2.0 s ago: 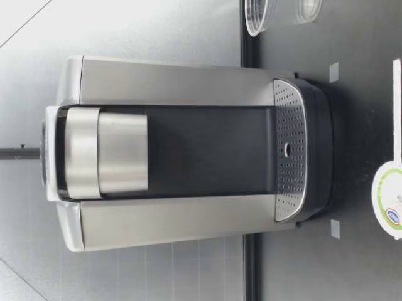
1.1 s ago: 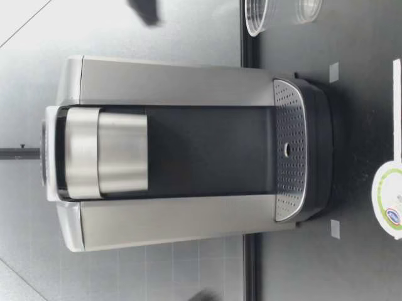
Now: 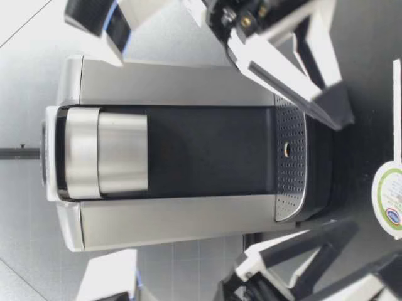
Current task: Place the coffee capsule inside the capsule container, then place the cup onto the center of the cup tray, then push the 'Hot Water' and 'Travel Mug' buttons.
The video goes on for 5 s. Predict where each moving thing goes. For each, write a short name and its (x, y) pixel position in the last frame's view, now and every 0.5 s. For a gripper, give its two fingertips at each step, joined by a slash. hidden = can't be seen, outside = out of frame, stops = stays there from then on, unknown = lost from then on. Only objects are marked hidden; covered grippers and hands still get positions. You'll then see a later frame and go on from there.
white coffee capsule: (397, 199) (397, 199) (397, 199) (397, 198) (395, 198) (385, 203) (362, 203) (362, 202) (361, 201) (316, 193) (259, 182)
silver coffee machine lid with handle: (72, 153) (72, 153) (72, 153) (72, 153) (72, 153) (72, 153) (72, 153) (69, 153) (56, 153) (43, 153) (30, 153)
robot's left gripper: (335, 224)/(396, 264) (357, 218)/outside (362, 199)/outside (366, 191)/outside (368, 188)/outside (334, 196)/(374, 217) (312, 196)/(347, 217) (312, 196)/(347, 217) (312, 196)/(347, 217) (302, 194)/(335, 215) (296, 190)/(329, 210)
robot's right gripper: (327, 111)/(322, 112) (354, 132)/(348, 133) (371, 143)/(366, 143) (375, 148)/(369, 148) (376, 146)/(370, 146) (187, 122)/(188, 121) (88, 121)/(91, 120) (70, 127)/(73, 126) (40, 127)/(43, 125) outside outside/(2, 113)

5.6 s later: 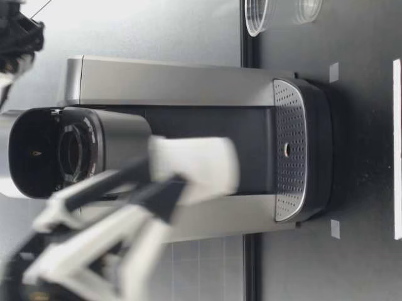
white coffee capsule: (192, 170) (30, 167) (35, 162) (40, 159) (44, 155) (46, 151) (64, 151) (80, 152) (80, 152) (80, 152) (83, 153)
robot's left gripper: (161, 167)/(178, 189) outside/(18, 180) outside/(24, 171) (12, 160)/(42, 166) (16, 150)/(47, 156) (15, 151)/(51, 158) (15, 149)/(63, 157) (11, 152)/(57, 161) (44, 209)/(64, 231) (98, 236)/(110, 273) (106, 239)/(118, 278)
robot's right gripper: outside outside outside outside outside outside outside outside outside (21, 101)/(23, 99) (22, 114)/(24, 112)

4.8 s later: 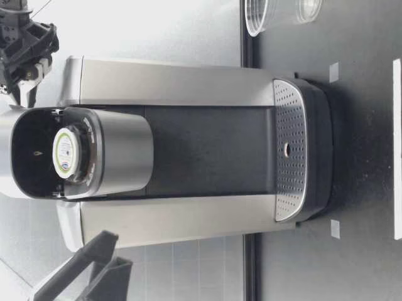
white coffee capsule: (80, 152) (89, 153) hidden hidden hidden hidden hidden hidden hidden hidden hidden
silver coffee machine lid with handle: (17, 154) (26, 154) (50, 153) (63, 153) (70, 153) stops
clear plastic cup: (283, 3) (283, 3) (283, 3) (283, 3) (283, 3) (283, 3) (283, 3) (283, 3) (283, 3) (283, 3) (260, 8)
robot's left gripper: (105, 239)/(117, 278) (106, 239)/(118, 278) (106, 239)/(118, 278) (111, 241)/(121, 280) (126, 245)/(136, 284) (133, 246)/(142, 287) (150, 249)/(163, 290) (158, 247)/(173, 289) (158, 247)/(174, 290) (165, 251)/(183, 294) (168, 252)/(187, 295)
robot's right gripper: (24, 109)/(26, 107) (8, 114)/(10, 112) (11, 114)/(13, 112) (41, 106)/(44, 105) (74, 25)/(77, 24) outside outside outside outside outside outside

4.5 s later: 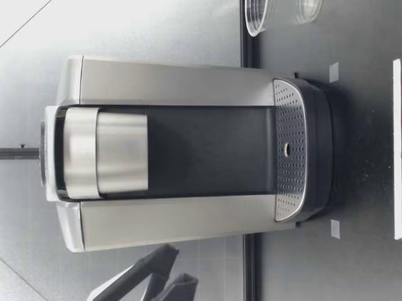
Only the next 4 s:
clear plastic cup: (283, 3) (260, 8) (239, 68) (241, 122) (247, 135) (247, 142) (257, 140) stops
robot's left gripper: (165, 251)/(183, 294) (168, 252)/(187, 295) (168, 252)/(186, 295) (168, 252)/(187, 295) (172, 254)/(191, 297) (175, 256)/(195, 299) (172, 256)/(191, 300) (169, 257)/outside (179, 268)/outside
robot's right gripper: outside outside (211, 28)/(213, 26) (219, 82)/(221, 80) (223, 91)/(225, 89) (223, 97)/(226, 95) (212, 112)/(235, 89) (196, 111)/(221, 87) (189, 66)/(212, 44)

